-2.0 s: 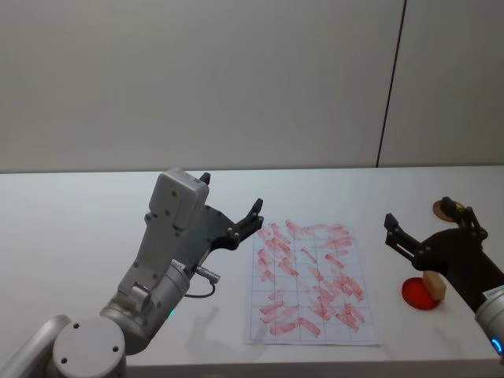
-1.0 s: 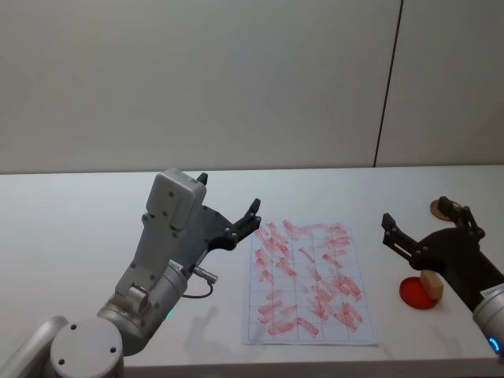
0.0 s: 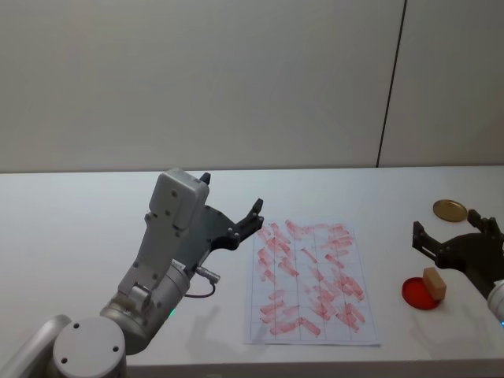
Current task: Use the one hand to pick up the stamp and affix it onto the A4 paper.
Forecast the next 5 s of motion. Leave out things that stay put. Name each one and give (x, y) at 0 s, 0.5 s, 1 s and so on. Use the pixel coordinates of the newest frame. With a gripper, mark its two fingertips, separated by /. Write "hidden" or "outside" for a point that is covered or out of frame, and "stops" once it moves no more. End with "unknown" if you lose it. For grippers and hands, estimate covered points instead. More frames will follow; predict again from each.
wooden stamp: (434, 284) (434, 284) (434, 284) (434, 284) (433, 283) (430, 281) (428, 275) (425, 276) (427, 284) (426, 286) (423, 288)
robot's right gripper: (414, 229)/(465, 217) (423, 248)/(472, 237) (423, 262)/(470, 251) (416, 274)/(461, 263) (416, 282)/(450, 273) (421, 283)/(435, 279) (422, 275)/(432, 272) (418, 277)/(428, 274) (417, 284)/(427, 281) (416, 287)/(426, 285) (411, 292)/(421, 290)

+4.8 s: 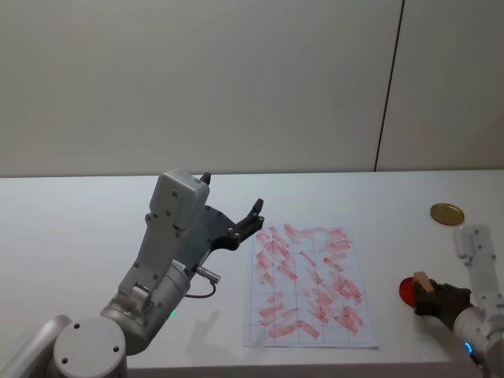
wooden stamp: (424, 287) (421, 288) (412, 267) (383, 251) (351, 284) (331, 308) (334, 312) (335, 315) stops
red ink pad: (417, 292) (416, 293) (408, 287) (408, 291) (407, 290) (407, 290) (407, 290) (407, 290) (407, 291) stops
robot's right gripper: (413, 290)/(423, 288) (410, 293)/(420, 291) (403, 269)/(413, 267) (374, 253)/(384, 250) (334, 292)/(344, 287) (324, 316)/(333, 310) (327, 317)/(336, 312) (328, 321)/(337, 316) (327, 326)/(335, 320) (327, 329)/(335, 324) (329, 328)/(338, 323)

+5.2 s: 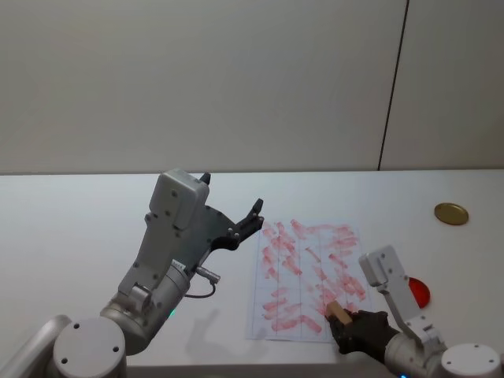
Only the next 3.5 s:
wooden stamp: (338, 316) (344, 280) (356, 239) (394, 239) (415, 259) (422, 271) (420, 277) (419, 280)
robot's right gripper: (331, 326)/(340, 321) (335, 284)/(344, 280) (348, 244)/(358, 240) (389, 244)/(399, 241) (413, 262)/(423, 259) (411, 276)/(421, 273) (397, 277)/(423, 271) (395, 255)/(440, 246)

